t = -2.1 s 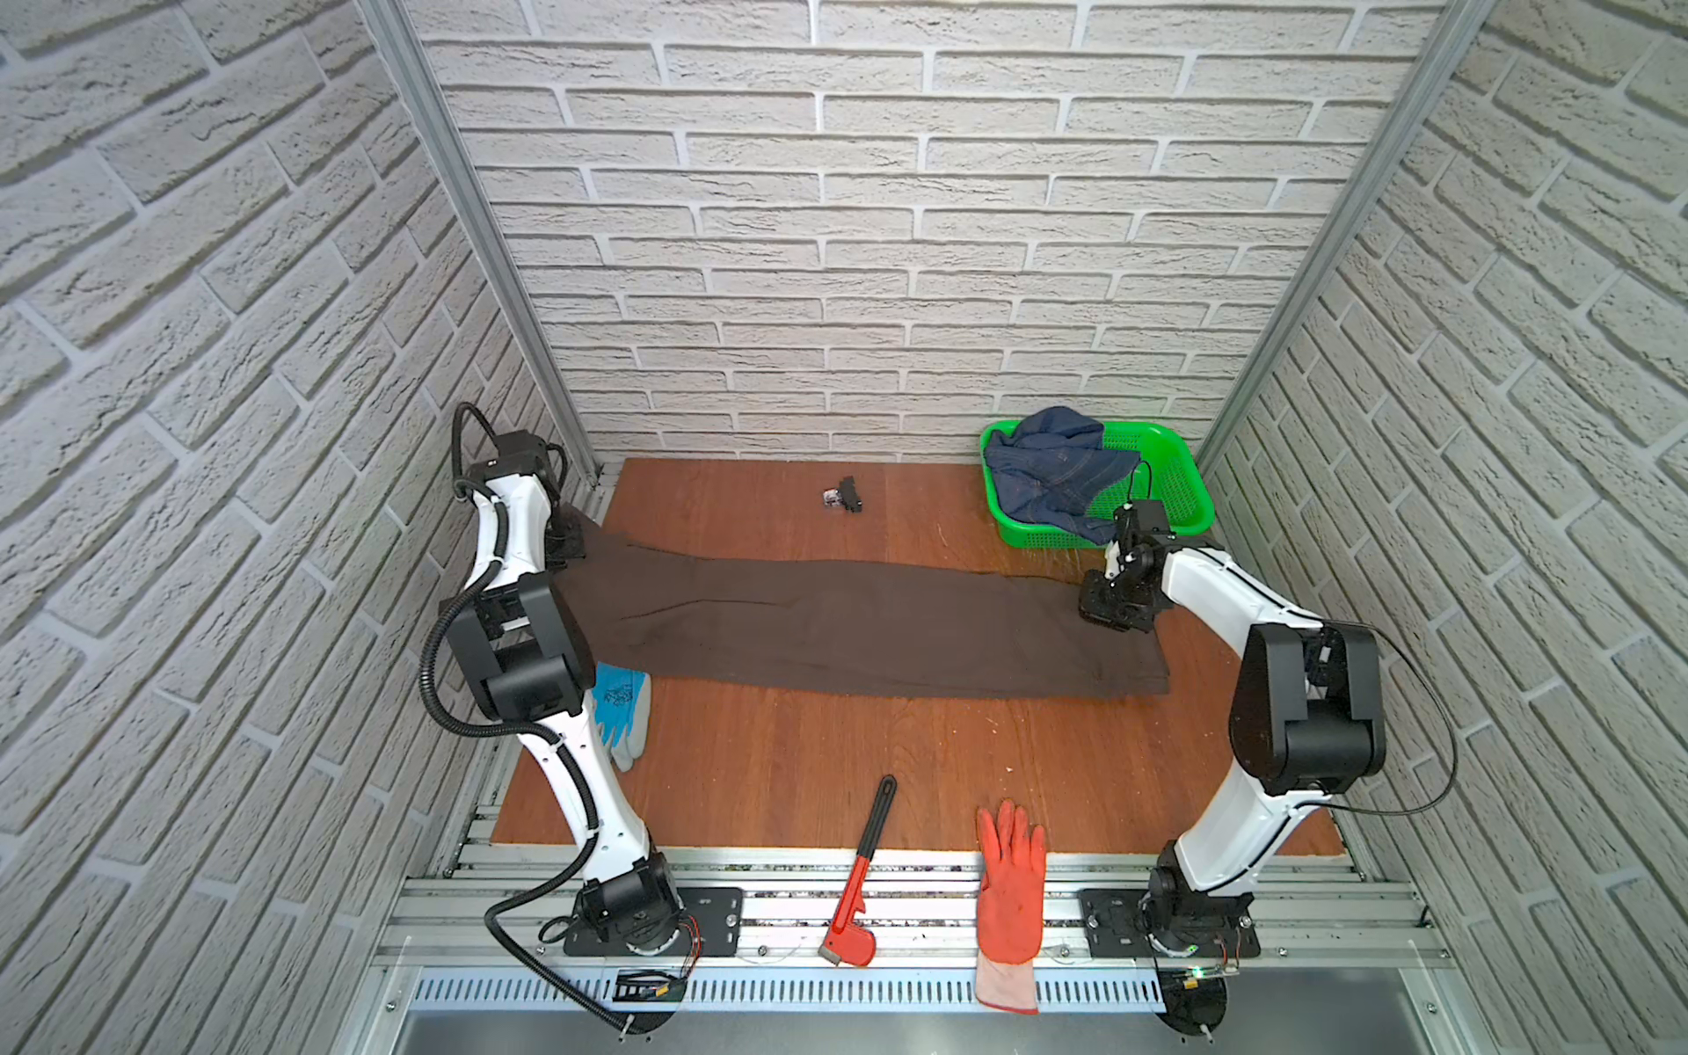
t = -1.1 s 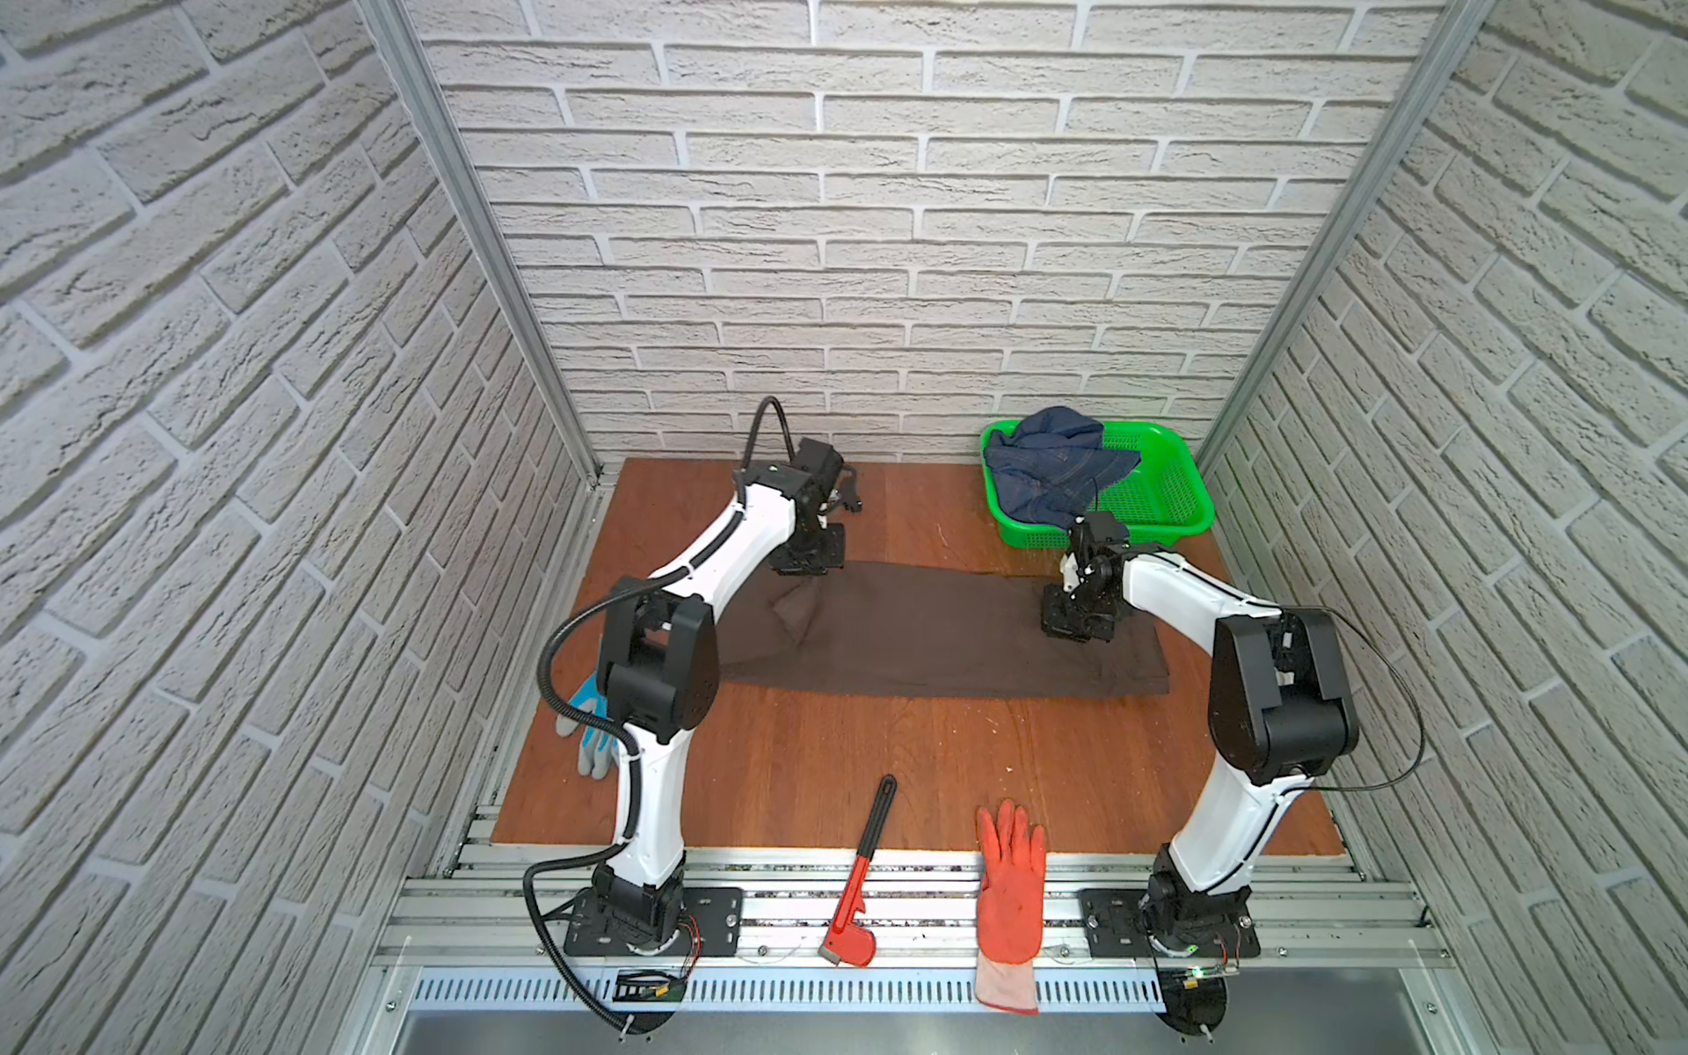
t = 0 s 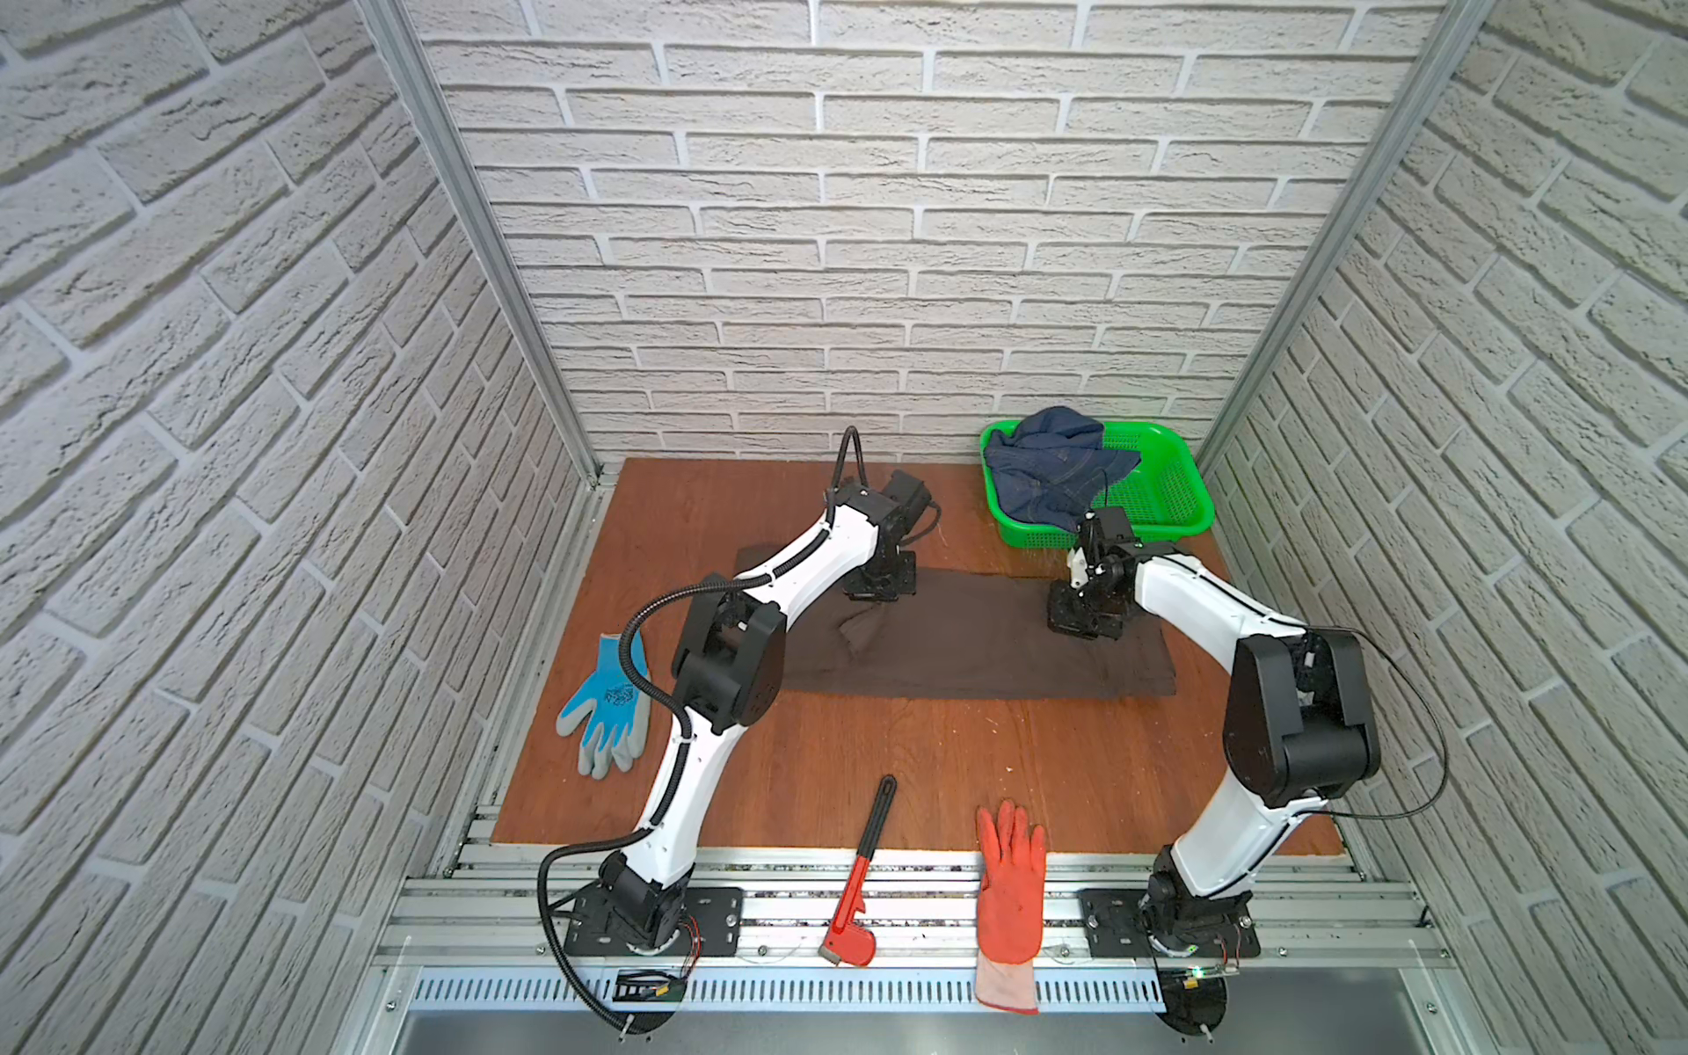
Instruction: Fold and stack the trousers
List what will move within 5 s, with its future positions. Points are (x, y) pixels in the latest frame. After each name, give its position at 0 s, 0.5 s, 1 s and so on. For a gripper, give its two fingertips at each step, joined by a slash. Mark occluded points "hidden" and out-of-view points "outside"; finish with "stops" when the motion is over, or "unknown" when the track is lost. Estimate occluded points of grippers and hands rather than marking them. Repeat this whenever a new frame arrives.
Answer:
brown trousers: (942, 628) (938, 628) (936, 628) (937, 628) (926, 627) (838, 620) (843, 624) (886, 631) (909, 634) (926, 628) (928, 628)
left gripper: (883, 601)/(883, 591) (825, 567)/(822, 548) (761, 581)/(772, 559) (751, 612)/(767, 598) (736, 622)/(745, 614) (652, 598)/(657, 590) (686, 577)/(692, 570) (799, 579)/(807, 574) (935, 598)/(943, 595) (986, 603)/(995, 600) (997, 600)/(1013, 595)

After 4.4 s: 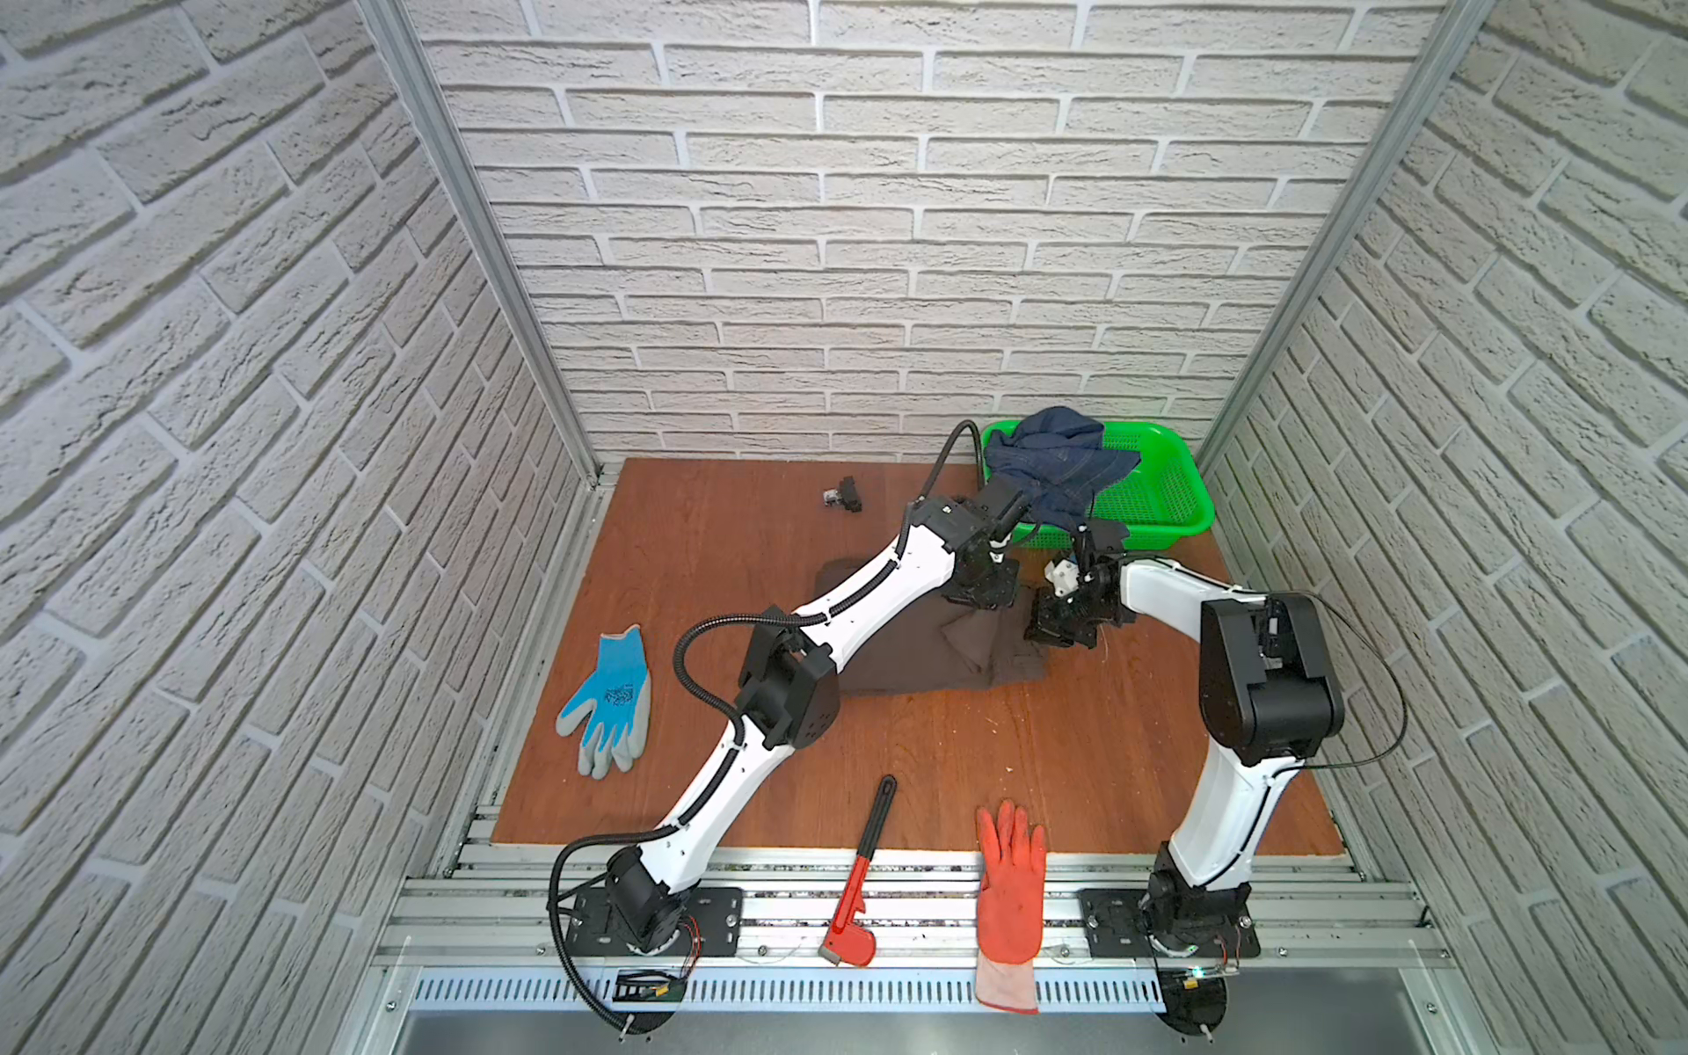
brown trousers: (926, 628) (928, 628) (930, 626) (915, 626) (884, 628) (853, 630) (833, 624) (823, 612) (770, 580) (730, 552) (713, 534)
left gripper: (984, 604)/(992, 601) (995, 600)/(1010, 596) (952, 592)/(967, 581) (883, 590)/(895, 574) (832, 598)/(844, 582) (781, 606)/(792, 590) (771, 612)/(781, 599) (797, 616)/(806, 609) (740, 585)/(748, 580) (692, 556)/(701, 549) (679, 539)/(689, 529)
right gripper: (1034, 636)/(1037, 625) (1041, 634)/(1044, 620) (1033, 619)/(1036, 607) (1007, 615)/(1010, 607) (977, 631)/(980, 622) (948, 647)/(950, 637) (948, 648)/(950, 633) (974, 636)/(975, 614) (980, 628)/(980, 604) (978, 619)/(978, 595) (976, 607)/(976, 584)

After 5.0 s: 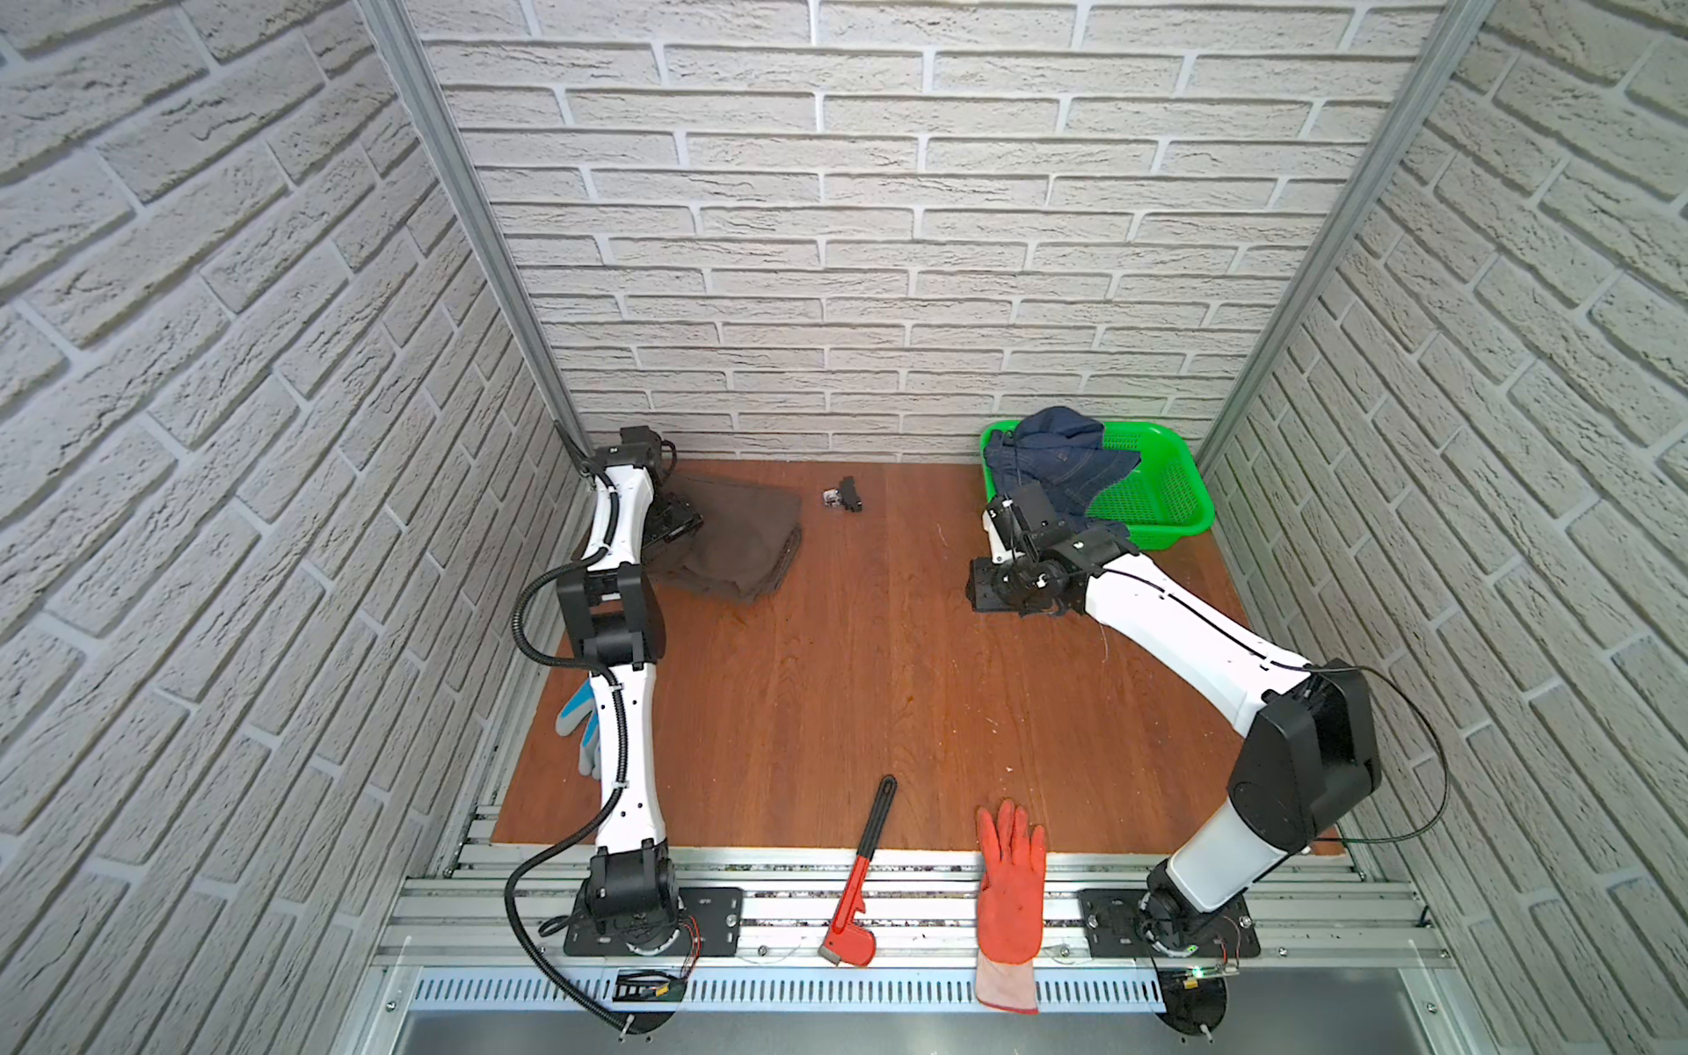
left gripper: (678, 538)/(688, 527) (659, 559)/(673, 546) (645, 626)/(664, 612) (643, 669)/(664, 656) (657, 667)/(677, 649) (675, 662)/(692, 636) stops
right gripper: (976, 607)/(976, 583) (1042, 637)/(1042, 605) (1076, 649)/(1076, 615) (1079, 666)/(1079, 632) (1072, 672)/(1072, 638) (1065, 668)/(1065, 633) (1050, 667)/(1050, 633) stops

